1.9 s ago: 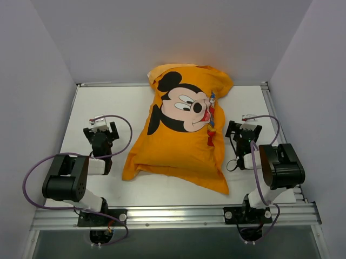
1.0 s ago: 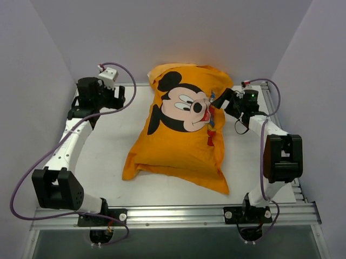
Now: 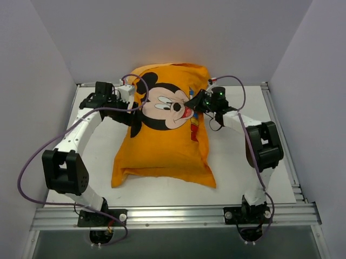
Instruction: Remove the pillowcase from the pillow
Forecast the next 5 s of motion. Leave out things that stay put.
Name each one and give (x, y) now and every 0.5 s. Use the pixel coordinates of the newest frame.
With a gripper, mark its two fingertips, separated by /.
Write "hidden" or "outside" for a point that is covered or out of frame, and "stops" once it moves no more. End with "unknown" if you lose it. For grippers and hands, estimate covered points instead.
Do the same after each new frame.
orange Mickey Mouse pillowcase: (166, 125) (245, 104) (192, 130) (181, 132) (177, 131) (178, 119) (157, 136) (155, 138) (152, 122) (146, 126) (145, 127)
robot's left gripper: (125, 117)/(139, 123) (101, 106)/(117, 110) (93, 108)/(109, 110) (89, 110)/(106, 110) (114, 109)/(129, 115) (127, 128)/(127, 128) (152, 137)/(156, 156) (112, 114)/(125, 127) (129, 140)/(131, 143) (129, 126)/(140, 138) (148, 133)/(154, 150)
robot's right gripper: (186, 103)/(186, 103) (237, 72)/(237, 72) (158, 133)/(159, 132) (144, 142)/(157, 125) (199, 130)/(216, 129) (211, 105)/(211, 105) (161, 87)/(179, 86) (180, 112)/(197, 113) (165, 97)/(165, 97) (179, 87)/(193, 89) (189, 133)/(204, 135)

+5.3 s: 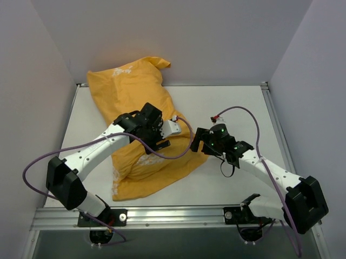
orange Mickey Mouse pillowcase: (145, 127) (145, 126) (144, 126) (149, 123) (149, 118) (148, 117) stops
white pillow: hidden hidden hidden (150, 122) (151, 118) (150, 117) (150, 117) (152, 117) (151, 116) stops
robot's left gripper: (150, 136)/(155, 151) (151, 134)/(154, 143) (148, 130)/(152, 138) (150, 131)/(150, 131) (168, 110)/(168, 110) (172, 106)/(172, 106) (171, 108)/(171, 108) (165, 109)/(165, 109) (166, 107)/(175, 116) (199, 117)/(202, 132) (194, 133)/(194, 145)
robot's right gripper: (190, 146)/(204, 149) (184, 149)/(197, 152) (182, 148)/(195, 151) (193, 146)/(193, 146) (212, 105)/(226, 109) (190, 116)/(203, 118) (193, 123)/(201, 125) (213, 131)/(219, 133) (202, 131)/(202, 131) (196, 130)/(196, 130) (195, 130)/(195, 130)

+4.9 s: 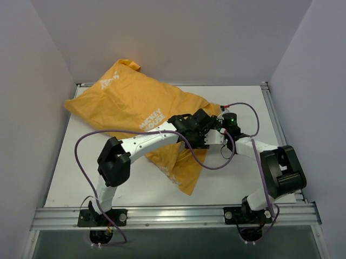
orange Mickey Mouse pillowcase: (146, 116) (146, 116) (146, 115) (146, 115) (146, 113) (141, 111) (141, 109) (140, 106) (139, 104) stops
white pillow: (148, 115) (148, 115) (148, 115) (150, 115) (151, 113) (148, 108) (148, 106) (147, 104) (146, 103) stops
robot's left gripper: (194, 135)/(193, 146) (189, 122)/(189, 137) (191, 131)/(191, 131) (179, 128)/(179, 128) (177, 135)/(177, 135) (180, 100)/(180, 100) (184, 101)/(184, 101) (181, 94)/(181, 94) (180, 89)/(180, 89) stops
robot's right gripper: (194, 130)/(194, 130) (196, 131)/(196, 131) (199, 133)/(199, 133) (213, 125)/(213, 125) (218, 107)/(218, 107) (198, 122)/(207, 125) (183, 139)/(194, 138) (167, 154)/(167, 154) (156, 146)/(156, 146) (152, 154)/(169, 141) (181, 113)/(197, 113)

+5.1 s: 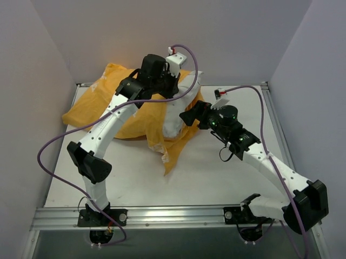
orange Mickey Mouse pillowcase: (137, 106) (137, 106) (135, 106) (133, 108) (132, 110) (135, 111) (143, 116) (142, 117) (136, 111) (131, 105) (131, 106)
white pillow: (144, 104) (143, 104) (140, 105) (139, 107) (139, 108) (145, 110) (162, 116) (165, 117) (160, 111) (156, 103) (156, 103)
robot's left gripper: (178, 91)/(178, 91) (179, 92)/(179, 92) (179, 94)/(179, 95) (170, 99)/(182, 110) (165, 114)/(174, 126) (166, 115)/(166, 115) (152, 103)/(152, 103) (152, 110)/(157, 115) (159, 93)/(170, 109) (165, 117)/(163, 140) (168, 115)/(166, 126)
robot's right gripper: (179, 114)/(194, 116) (171, 108)/(183, 111) (169, 107)/(169, 107) (175, 126)/(176, 126) (175, 126)/(175, 126) (177, 125)/(177, 125) (194, 129)/(194, 129) (198, 131)/(199, 132) (184, 108)/(185, 109) stops

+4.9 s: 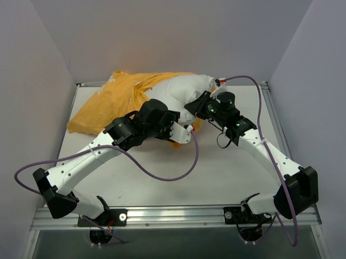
orange Mickey Mouse pillowcase: (130, 106) (133, 107) (134, 108) (139, 112) (141, 117) (140, 114) (137, 115) (126, 132) (125, 135) (122, 135) (121, 135)
white pillow: (156, 103) (162, 105) (165, 112) (166, 126) (167, 135) (168, 137) (170, 137) (169, 137) (167, 138) (164, 140) (163, 139)
robot's left gripper: (168, 113)/(166, 127) (149, 142)/(149, 142) (132, 131)/(132, 131) (161, 118)/(159, 139) (191, 107)/(197, 122) (200, 111)/(206, 123) (194, 105)/(194, 105) (152, 97)/(152, 97) (150, 78)/(164, 91) (148, 110)/(162, 122) (148, 117)/(162, 129)
robot's right gripper: (185, 106)/(185, 106) (193, 104)/(194, 104) (207, 118)/(208, 118) (197, 148)/(198, 148) (197, 162)/(198, 162) (198, 165)/(199, 165) (201, 163)/(201, 163) (207, 160)/(208, 160) (199, 152)/(213, 156) (198, 137)/(213, 141) (188, 141)/(199, 144)

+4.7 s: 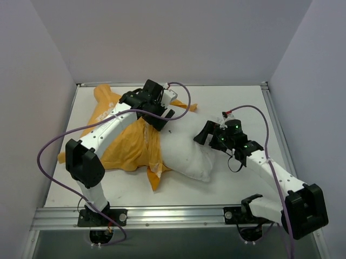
orange Mickey Mouse pillowcase: (122, 135) (119, 135) (117, 135) (125, 134) (129, 133) (125, 132) (123, 131) (123, 130) (124, 129) (133, 116) (133, 117)
white pillow: (164, 140) (161, 138) (160, 136) (169, 133) (174, 132) (172, 133) (172, 133) (171, 132) (171, 128) (183, 125) (181, 128)
robot's left gripper: (149, 117)/(162, 129) (148, 117)/(162, 129) (143, 119)/(154, 128) (136, 123)/(136, 123) (128, 116)/(129, 117) (156, 116)/(164, 135) (166, 168)/(155, 185) (167, 165)/(156, 177) (156, 164)/(156, 165) (133, 147)/(133, 147) (138, 144)/(131, 161)
robot's right gripper: (194, 139)/(208, 144) (190, 141)/(190, 141) (192, 140)/(192, 140) (215, 128)/(216, 128) (216, 130)/(217, 130) (212, 130)/(228, 135) (209, 151)/(223, 158) (202, 151)/(214, 158) (207, 148)/(208, 148) (233, 139)/(233, 139) (225, 144)/(225, 144)

